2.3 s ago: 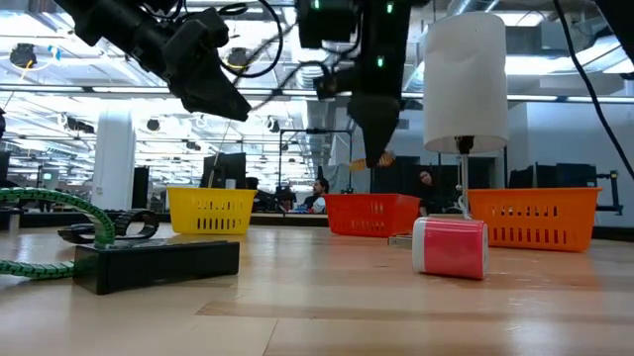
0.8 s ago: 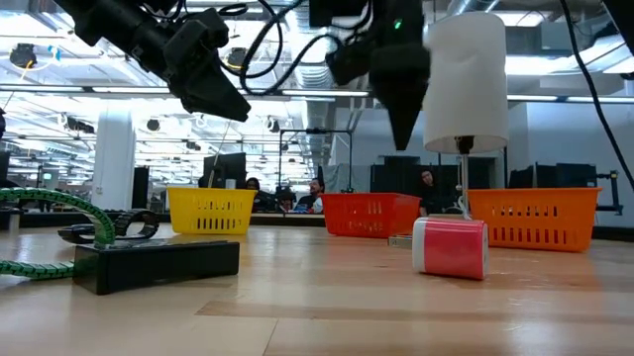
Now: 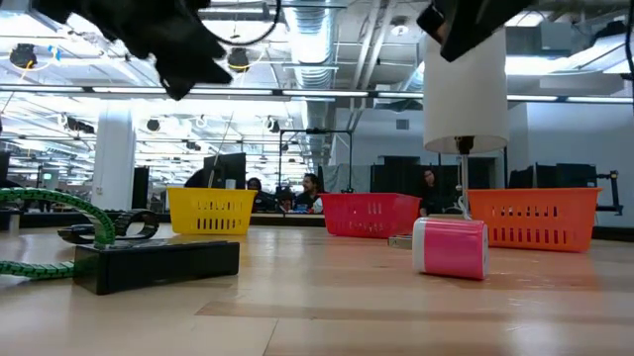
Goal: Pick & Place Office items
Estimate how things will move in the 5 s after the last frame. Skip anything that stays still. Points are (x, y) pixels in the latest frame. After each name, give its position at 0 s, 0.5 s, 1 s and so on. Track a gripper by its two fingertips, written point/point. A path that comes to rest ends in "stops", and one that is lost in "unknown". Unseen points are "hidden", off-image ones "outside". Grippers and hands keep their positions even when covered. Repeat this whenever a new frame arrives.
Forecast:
black rectangular USB stick: (156, 265) (156, 265) (156, 265) (156, 265) (156, 265) (156, 265) (149, 263) (140, 258) (180, 187) (252, 71) (262, 43)
green wristwatch: (55, 233) (55, 233) (55, 233) (55, 233) (55, 233) (55, 233) (47, 236) (31, 237) (23, 237) stops
robot's left gripper: (232, 80)/(225, 58) (287, 37)/outside (238, 182)/(235, 156) (196, 222)/(188, 203) (204, 222)/(194, 193) (195, 255)/(188, 242) (192, 276)/(166, 291) (192, 282)/(175, 296) (240, 172)/(235, 165) (282, 84)/(285, 64) (290, 57)/(292, 27)
robot's right gripper: (484, 30)/(451, 56) (493, 92)/(454, 105) (472, 87)/(437, 102) (483, 71)/(442, 88) (483, 71)/(443, 89) (484, 71)/(443, 89) (483, 71)/(443, 89) (474, 59)/(434, 77) (430, 27)/(399, 49) (409, 12)/(376, 23) (298, 36)/(287, 22)

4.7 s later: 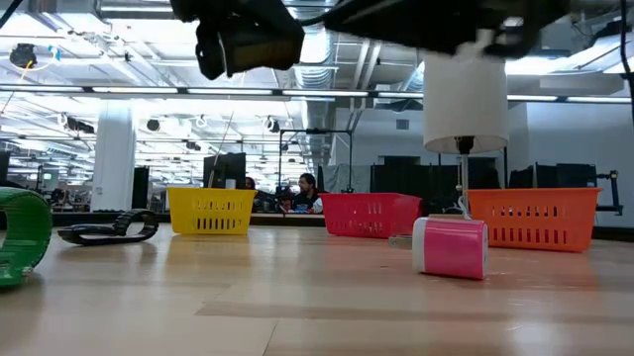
black rectangular USB stick: (262, 48) (262, 39) (287, 11) (287, 8) (290, 7) (292, 9) (348, 46) (417, 91) (486, 137) (532, 190) hidden
robot's left gripper: (289, 63)/(292, 35) (291, 57)/(293, 25) (314, 20)/outside (316, 12)/outside (316, 13)/outside (317, 13)/outside (317, 20)/outside outside outside outside outside
robot's right gripper: (350, 24)/(326, 21) (288, 26)/(278, 10) (278, 5)/outside (277, 7)/outside (278, 7)/(274, 0) (279, 10)/(275, 5) (282, 25)/(278, 20) (350, 78)/(344, 75) (497, 136)/(493, 136) (532, 208)/(526, 206) (555, 203)/(538, 198)

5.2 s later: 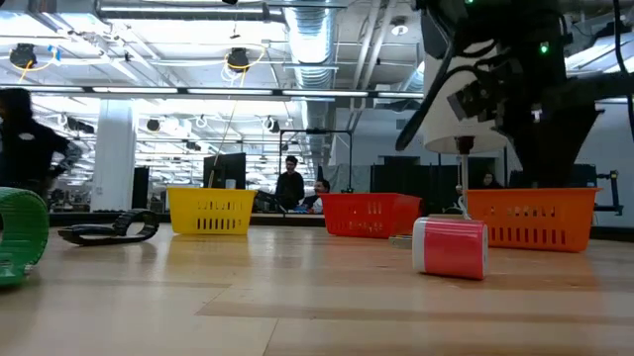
pink and white USB stick: (447, 247) (447, 247) (447, 247) (447, 247) (447, 247) (447, 247) (447, 247) (447, 247) (447, 247) (434, 245) (431, 241)
robot's right gripper: (557, 187)/(535, 182) (503, 143)/(487, 145) (433, 57)/(414, 69) (438, 56)/(417, 72) (457, 70)/(440, 94) (446, 63)/(443, 88) (465, 76)/(463, 105) (442, 157)/(446, 177) (437, 194)/(443, 206) (449, 280)/(451, 274) (423, 273)/(428, 268)

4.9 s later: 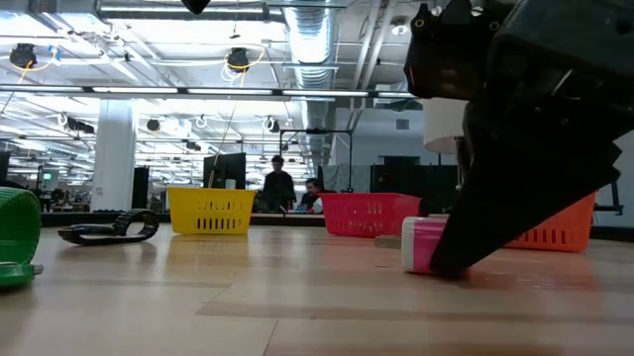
pink and white USB stick: (433, 245) (422, 225) (388, 176) (329, 107) (296, 72) (287, 60) (286, 59) (277, 80) (256, 113) (233, 136) hidden
robot's left gripper: outside outside (242, 74)/(222, 63) (276, 86)/(255, 105) (306, 50)/(291, 85) (307, 46)/(297, 71) (309, 44)/(302, 62) (304, 65)/(300, 80) (274, 93)/(274, 107) (231, 170)/(232, 174) (215, 195)/(216, 198)
robot's right gripper: (428, 274)/(433, 269) (418, 274)/(419, 268) (403, 187)/(400, 195) (325, 109)/(327, 131) (287, 59)/(288, 88) (277, 51)/(278, 80) (277, 49)/(279, 82) (289, 71)/(292, 114) (344, 143)/(350, 162) (353, 134)/(355, 154) (342, 122)/(343, 144)

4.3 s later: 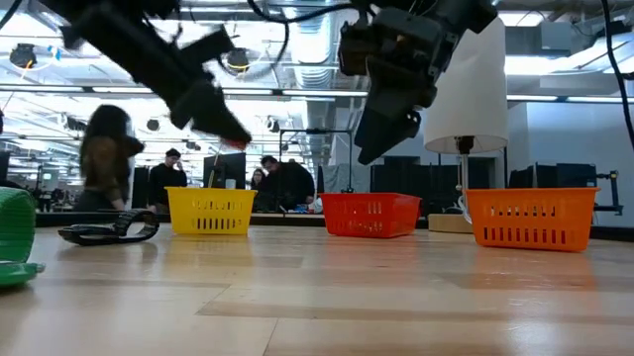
robot's left gripper: (247, 135)/(249, 140) (220, 190)/(221, 193) (212, 197)/(213, 202) (227, 164)/(229, 166) (228, 128)/(228, 124) (187, 130)/(175, 107) (111, 211)/(114, 201) (131, 216)/(142, 196) (129, 228)/(140, 203) (133, 226)/(140, 207) (141, 216)/(145, 203)
robot's right gripper: (358, 147)/(362, 163) (347, 125)/(348, 146) (340, 120)/(341, 142) (331, 112)/(334, 136) (327, 115)/(330, 138) (332, 108)/(333, 133) (329, 108)/(331, 132) (324, 115)/(328, 136) (323, 118)/(327, 137) stops

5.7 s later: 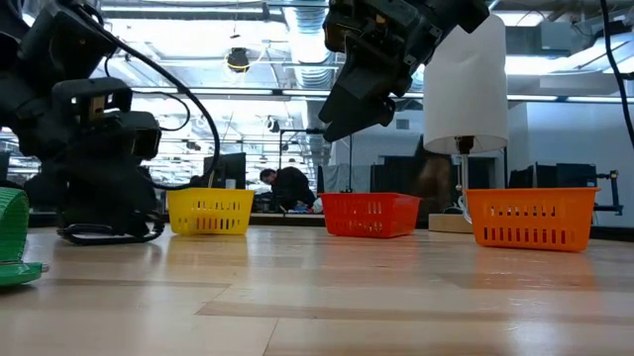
black wristwatch: (113, 228) (138, 191) (163, 125) (184, 47) (188, 35) (209, 13) (214, 22) (230, 40) (275, 82) (361, 135) (374, 183)
robot's left gripper: (146, 234)/(151, 212) (158, 213)/(158, 212) (194, 99)/(194, 98) (199, 4)/(197, 1) outside outside outside outside (242, 57)/(231, 32) stops
robot's right gripper: (322, 120)/(326, 139) (321, 119)/(325, 138) (285, 72)/(284, 88) (229, 31)/(235, 55) (207, 9)/(217, 40) (210, 19)/(219, 45) (216, 39)/(218, 46) (225, 65)/(226, 66) (259, 79)/(259, 79) (358, 135)/(359, 134) (364, 185)/(366, 184)

